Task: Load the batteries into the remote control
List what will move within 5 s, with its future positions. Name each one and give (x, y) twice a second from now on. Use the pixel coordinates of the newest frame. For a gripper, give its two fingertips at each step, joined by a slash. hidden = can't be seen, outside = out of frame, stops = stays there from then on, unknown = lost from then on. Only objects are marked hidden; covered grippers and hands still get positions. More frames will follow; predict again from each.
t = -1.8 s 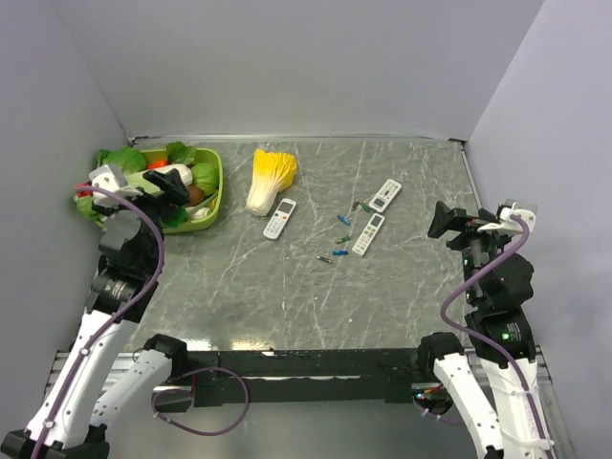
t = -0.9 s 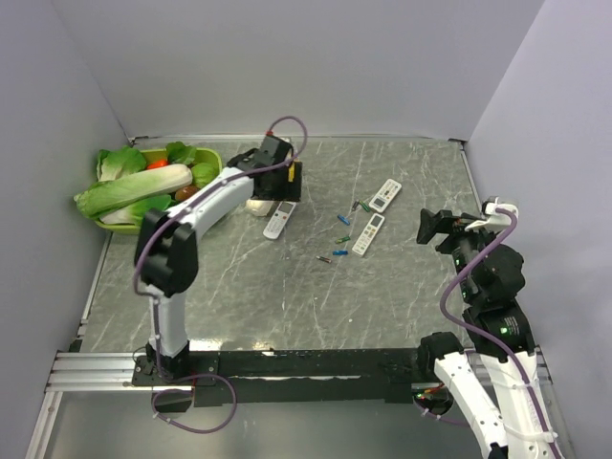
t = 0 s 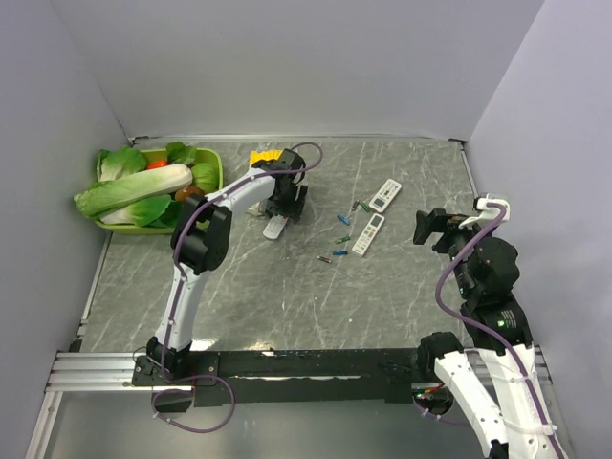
white remote control: (279, 219) (284, 229) (299, 217) (314, 204) (322, 198) (325, 197) (326, 198) (327, 199) (321, 198) (314, 219) (314, 241)
white battery cover: hidden hidden hidden hidden hidden (327, 191) (327, 193) (327, 196) (323, 193) (320, 212) (324, 234)
robot's left gripper: (272, 218)/(295, 223) (279, 227)/(294, 230) (299, 212)/(310, 212) (316, 196)/(320, 195) (329, 199)/(329, 202) (324, 198)/(326, 204) (310, 197)/(329, 203) (325, 212)/(335, 213) (320, 205)/(323, 206) (316, 225)/(318, 228) (312, 249)/(312, 253)
robot's right gripper: (419, 210)/(456, 213) (400, 215)/(435, 213) (364, 231)/(389, 224) (334, 243)/(343, 234) (315, 236)/(317, 227) (313, 236)/(314, 229) (316, 234)/(326, 228) (318, 235)/(331, 230) (319, 237)/(343, 222) (335, 238)/(349, 210) (324, 244)/(330, 217)

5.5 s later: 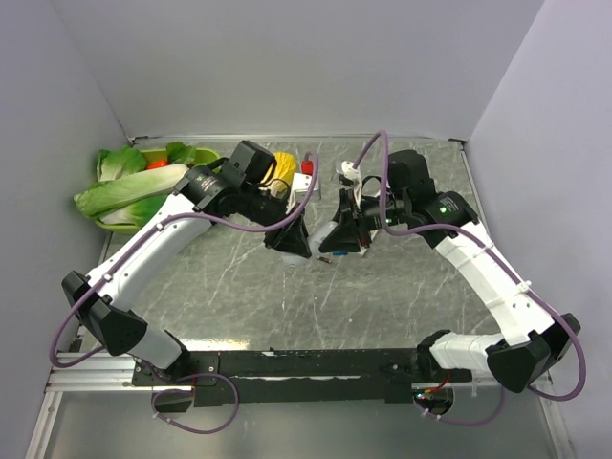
white remote control: (312, 243) (318, 227) (320, 205) (317, 191) (312, 193) (303, 197) (295, 200) (291, 202) (290, 205) (296, 202) (300, 199)
white battery cover: (321, 236) (327, 224) (329, 205) (327, 193) (319, 195) (306, 197) (293, 199) (289, 201) (289, 203) (295, 199) (298, 194)
robot's left gripper: (311, 250)/(311, 255) (277, 202)/(291, 227) (259, 185)/(274, 190) (282, 181)/(290, 185) (288, 176)/(289, 177) (273, 177)/(275, 178) (275, 178)/(277, 178) (278, 183)/(281, 183) (283, 186)/(285, 186) (272, 188)/(286, 189) (294, 204)/(308, 206)
robot's right gripper: (319, 246)/(319, 240) (324, 233)/(326, 228) (325, 203)/(327, 201) (321, 193)/(322, 191) (319, 197)/(320, 196) (314, 215)/(329, 202) (304, 230)/(325, 200) (300, 226)/(320, 196) (299, 228)/(309, 212) (300, 230)/(312, 217) (296, 227)/(310, 217)

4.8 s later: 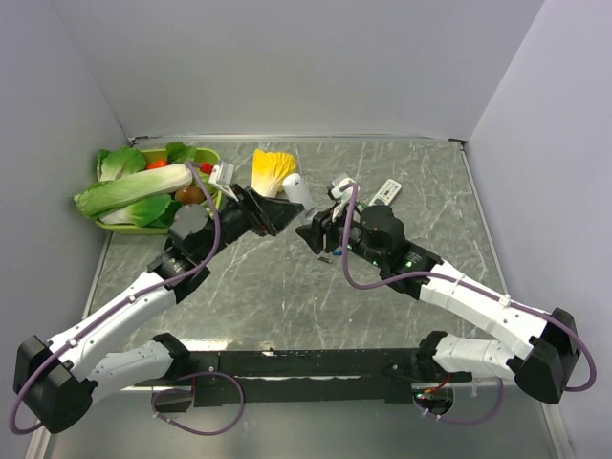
white remote control: (301, 200) (303, 197) (305, 197) (304, 204) (302, 214) (303, 212) (299, 212) (292, 214) (290, 218) stops
white battery cover: (299, 195) (302, 193) (304, 193) hidden hidden hidden hidden (292, 210) (290, 214) stops
robot's left gripper: (288, 201)/(302, 204) (302, 207)/(313, 208) (312, 210)/(314, 210) (302, 212)/(305, 213) (307, 220)/(309, 222) (305, 227)/(314, 233) (307, 233)/(308, 234) (298, 238)/(302, 240) (295, 243)/(299, 246) stops
robot's right gripper: (297, 228)/(310, 217) (297, 225)/(312, 216) (297, 226)/(312, 218) (300, 224)/(326, 206) (291, 202)/(317, 190) (292, 204)/(306, 200) (287, 202)/(301, 198) (301, 228)/(321, 194) (292, 239)/(298, 200) (287, 236)/(292, 201) (288, 230)/(291, 203)

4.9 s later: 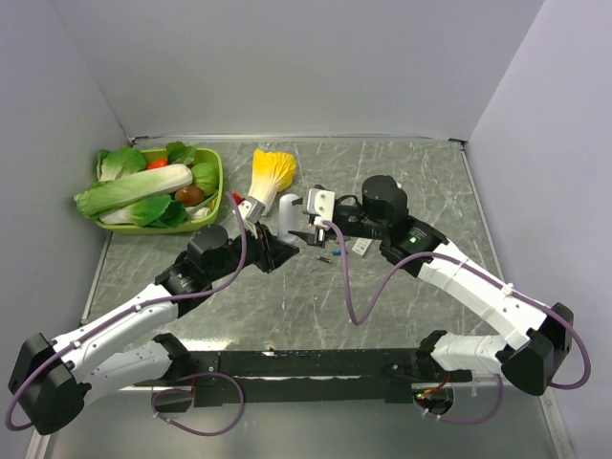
white remote control: (289, 220) (286, 222) (284, 230) (282, 241) (275, 242) (261, 239) (254, 246) (258, 245) stops
white battery cover: (289, 216) (287, 218) (285, 225) (285, 230) (285, 232) hidden (374, 261) stops
robot's left gripper: (294, 245)/(298, 248) (291, 248)/(295, 250) (287, 256)/(291, 258) (279, 271)/(284, 273) (276, 270)/(281, 271) (266, 265)/(270, 265) (268, 269)/(270, 271) (274, 271)/(276, 274) (273, 271)/(275, 273) (268, 274)/(271, 276) (268, 275)/(271, 277)
robot's right gripper: (288, 231)/(291, 203) (288, 226)/(291, 205) (287, 228)/(289, 215) (286, 238)/(286, 234) (291, 264)/(291, 264) (301, 268)/(315, 243) (309, 254)/(329, 240) (310, 242)/(327, 231) (317, 260)/(325, 253) (317, 258)/(322, 253) (317, 261)/(320, 258)

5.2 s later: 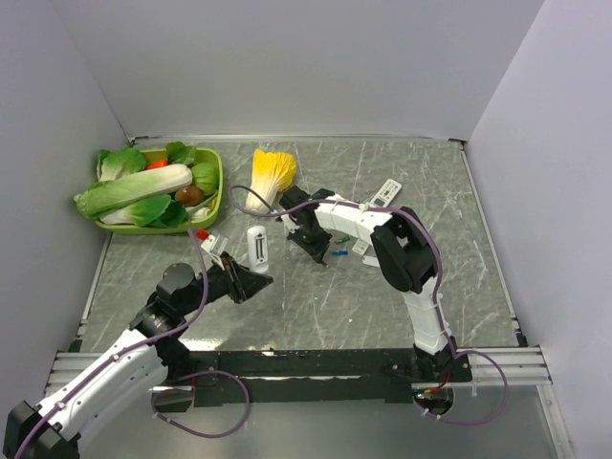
white remote control: (258, 250) (257, 240) (260, 229) (262, 223) (261, 223) (258, 223) (255, 224) stops
black battery: (322, 262) (318, 240) (294, 225) (274, 217) (263, 218) (259, 219) (256, 221) stops
robot's left gripper: (268, 275)/(271, 277) (270, 266)/(273, 268) (277, 249)/(279, 251) (280, 248)/(282, 249) (279, 247)/(281, 249) (276, 247)/(278, 249) (272, 247)/(275, 248) stops
robot's right gripper: (318, 260)/(319, 259) (313, 241)/(314, 240) (298, 194)/(299, 193) (266, 207)/(267, 207) (261, 205)/(261, 204) (258, 208)/(258, 207) (256, 211)/(256, 211) (255, 214)/(257, 213) (254, 216)/(259, 213) (253, 217)/(261, 212) (252, 217)/(264, 210)

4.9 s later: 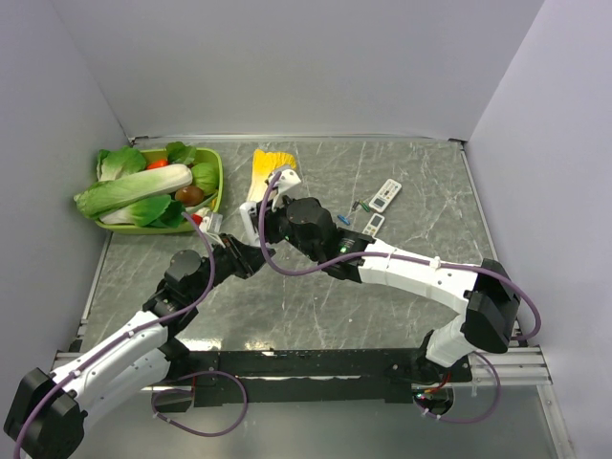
white remote control: (253, 226) (253, 223) (256, 221) (262, 223) (270, 222) stops
black battery: (255, 223) (254, 222) hidden hidden (272, 220) stops
robot's left gripper: (270, 249)/(273, 250) (271, 248)/(274, 249) (275, 243)/(277, 245) (278, 248)/(280, 249) (283, 248)/(285, 250) stops
robot's right gripper: (252, 216)/(264, 210) (251, 217)/(276, 202) (254, 218)/(283, 196) (257, 213)/(285, 186) (284, 212)/(298, 181) (283, 226)/(287, 204) (281, 215)/(283, 203) (278, 215)/(279, 208) (277, 213)/(278, 209) (274, 214)/(275, 211) (275, 218)/(278, 209)

